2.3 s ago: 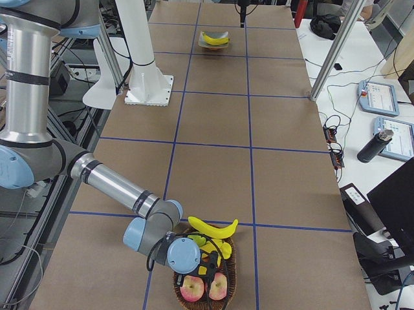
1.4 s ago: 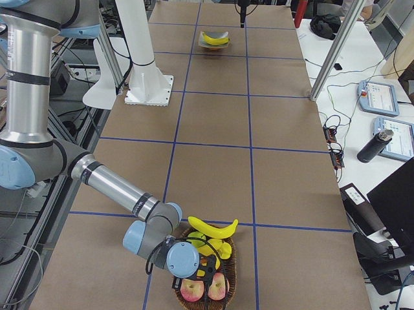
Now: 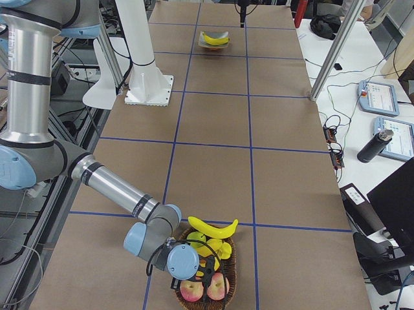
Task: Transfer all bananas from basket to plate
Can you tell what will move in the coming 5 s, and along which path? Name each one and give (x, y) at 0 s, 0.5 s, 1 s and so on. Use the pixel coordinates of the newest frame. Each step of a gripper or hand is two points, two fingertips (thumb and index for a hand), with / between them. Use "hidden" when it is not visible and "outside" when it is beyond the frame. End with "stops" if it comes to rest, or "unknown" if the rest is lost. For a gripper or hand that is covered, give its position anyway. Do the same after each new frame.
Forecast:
yellow banana: (200, 264) (201, 264) (201, 264) (202, 264) (210, 257) (234, 240) (252, 216) (250, 171) (249, 125) (245, 98) (238, 87)
robot's left gripper: (244, 18)/(243, 25) (244, 18)/(243, 25) (244, 18)/(243, 25) (244, 18)/(243, 25) (244, 18)/(243, 25) (244, 18)/(243, 25) (244, 19)/(243, 26) (245, 24)/(244, 30) (249, 30)/(248, 33) (249, 41)/(249, 40) (246, 46)/(246, 43)
robot's right gripper: (183, 254)/(178, 276) (183, 253)/(178, 275) (183, 256)/(179, 271) (187, 256)/(184, 268) (193, 251)/(191, 263) (206, 241)/(204, 254) (245, 210)/(244, 223) (266, 148)/(268, 157) (249, 114)/(252, 122) (230, 93)/(233, 100) (227, 83)/(228, 90)

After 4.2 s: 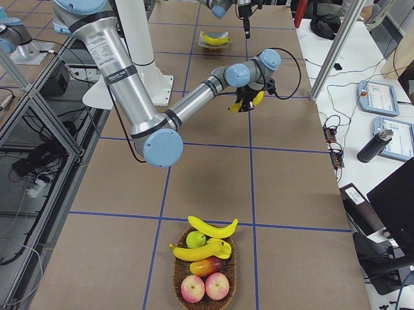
yellow banana: (248, 104) (242, 93) (236, 82) (232, 79) (229, 76) (226, 74) (224, 72) (222, 71) stops
robot's left gripper: (249, 35)/(248, 36) (249, 43)/(248, 42) (243, 48)/(243, 43) (237, 60)/(236, 54) (236, 62)/(235, 56) (237, 65)/(237, 60) (237, 68)/(237, 62) (236, 69)/(236, 64) (236, 70)/(236, 67) stops
robot's right gripper: (238, 105)/(241, 112) (227, 86)/(229, 93) (226, 80)/(227, 87) (222, 71)/(222, 78) (219, 72)/(219, 78) (217, 71)/(217, 77) (215, 70)/(214, 76) stops

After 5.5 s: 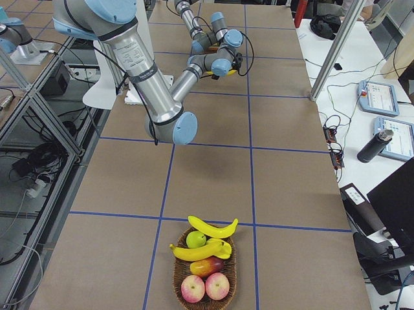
yellow banana: (221, 72) (223, 68) (228, 60) (231, 47) (230, 30) (229, 20) (225, 24) (220, 29) (217, 32) (215, 33) (215, 35)
robot's left gripper: (236, 71)/(236, 68) (236, 71)/(237, 68) (243, 64)/(244, 62) (246, 39)/(247, 40) (243, 21)/(243, 23) (242, 15)/(241, 19) (235, 25)/(234, 28) (232, 28)/(231, 32) (229, 31)/(228, 35) stops
robot's right gripper: (214, 65)/(213, 77) (218, 63)/(217, 77) (233, 65)/(230, 80) (248, 77)/(244, 93) (251, 94)/(249, 110) (251, 101)/(249, 117) (251, 104)/(249, 120) stops

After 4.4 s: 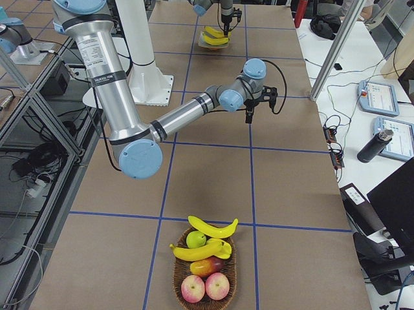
robot's left gripper: (228, 33)/(227, 36) (227, 33)/(226, 36) (228, 29)/(227, 37) (235, 24)/(233, 32) (242, 23)/(242, 30) (245, 25)/(245, 32) (246, 27)/(247, 33) (243, 31)/(244, 38) stops
robot's right gripper: (250, 106)/(249, 122) (250, 106)/(249, 122) (250, 106)/(249, 122) (252, 106)/(250, 122) (257, 124)/(258, 141) (257, 157)/(260, 176) (243, 191)/(245, 212) (232, 220)/(229, 244) (225, 229)/(221, 253) (218, 234)/(215, 258) (211, 236)/(209, 259)

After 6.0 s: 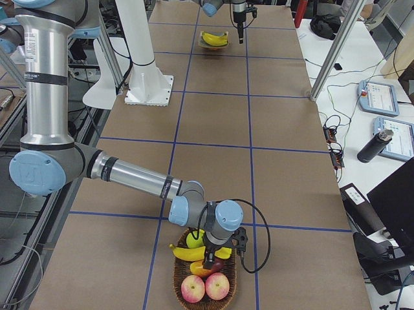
yellow banana: (197, 252) (196, 252) (196, 253) (197, 252) (199, 250) (202, 247) (202, 245) (200, 242) (206, 231) (226, 205) (247, 180)
robot's right gripper: (208, 239)/(205, 262) (207, 240)/(205, 263) (207, 241)/(205, 261) (208, 241)/(207, 260) (209, 245)/(208, 256) (214, 241)/(213, 252) (213, 241)/(213, 251) (212, 238)/(212, 249) (212, 231)/(211, 242) (226, 218)/(227, 229) (260, 174)/(260, 183)

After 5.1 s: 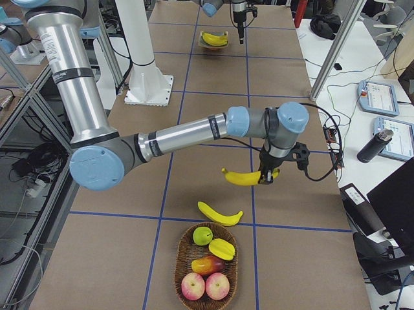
yellow banana: (249, 177) (247, 143) (245, 111) (245, 101) (244, 92) (244, 87) (243, 83) (242, 78) (239, 71) (235, 64) (234, 61)
yellow banana: (220, 216) (220, 216) (220, 216) (220, 216) (219, 218) (215, 230) (210, 243) (208, 249) stops
human hand: outside outside outside outside (266, 248)/(257, 240) (256, 247)/(249, 239) (245, 247)/(240, 239) (239, 247)/(235, 238) outside outside outside
robot's left gripper: (242, 36)/(242, 42) (241, 42)/(243, 46) (238, 47)/(239, 48) (235, 52)/(236, 51) (233, 53)/(234, 53) (233, 54)/(234, 53) (233, 55)/(233, 54) (228, 57)/(228, 55) (227, 57)/(228, 55) (227, 61)/(227, 58) (225, 64)/(225, 62)
robot's right gripper: (262, 167)/(262, 177) (262, 124)/(261, 132) (254, 109)/(253, 116) (254, 94)/(253, 101) (253, 88)/(252, 96) (251, 86)/(251, 93) (252, 81)/(252, 89) (248, 70)/(248, 77) (241, 61)/(241, 69) (238, 57)/(238, 64) (238, 56)/(238, 63)

